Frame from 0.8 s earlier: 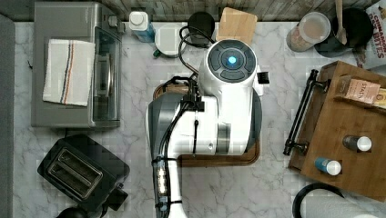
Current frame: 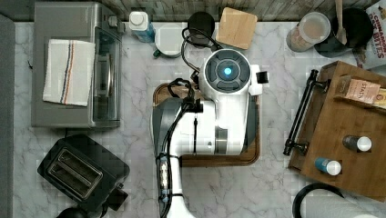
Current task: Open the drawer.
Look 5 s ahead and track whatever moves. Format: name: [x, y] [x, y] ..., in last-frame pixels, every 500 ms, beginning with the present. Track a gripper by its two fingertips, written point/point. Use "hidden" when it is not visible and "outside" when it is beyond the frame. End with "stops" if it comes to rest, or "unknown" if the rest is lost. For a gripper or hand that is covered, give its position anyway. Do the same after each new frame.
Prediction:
gripper: [228, 102]/[204, 84] [241, 102]/[215, 89] [288, 108]/[262, 96] [326, 125]/[303, 109] [323, 121]/[298, 107] [314, 116]/[287, 107] [311, 110]/[286, 101] [313, 111]/[288, 101] [307, 118]/[285, 107] [304, 116]/[283, 103] [303, 116]/[282, 104]

